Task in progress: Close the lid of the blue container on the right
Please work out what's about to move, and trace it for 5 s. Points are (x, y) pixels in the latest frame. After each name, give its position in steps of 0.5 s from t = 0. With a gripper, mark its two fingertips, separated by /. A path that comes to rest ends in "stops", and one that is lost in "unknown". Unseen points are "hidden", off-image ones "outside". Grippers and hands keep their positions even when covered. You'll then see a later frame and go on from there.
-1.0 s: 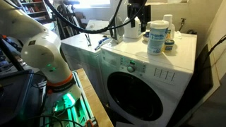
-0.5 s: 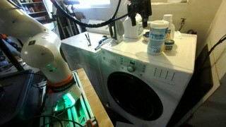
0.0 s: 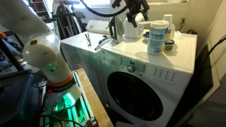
blue wipes canister: (157, 38) (157, 38) (157, 38) (157, 38) (157, 38) (157, 38) (157, 38) (157, 38) (155, 38) (152, 37) (151, 37)
white hinged canister lid: (145, 23) (145, 23) (145, 23) (146, 21) (148, 16) (154, 13) (157, 16) (159, 20) (157, 22) (154, 22) (153, 22)
gripper: (147, 21)/(137, 27) (147, 19)/(138, 28) (147, 20)/(138, 28) (151, 16)/(141, 23) (157, 8)/(146, 16) (165, 4)/(153, 12) (168, 17)/(156, 20) (168, 22)/(156, 23) (167, 27)/(156, 26) (167, 27)/(156, 25) (168, 21)/(157, 20)

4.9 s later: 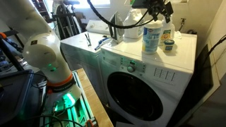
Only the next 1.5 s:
gripper: (168, 22)/(156, 21) (166, 17)/(155, 16) (159, 4)/(149, 4) outside

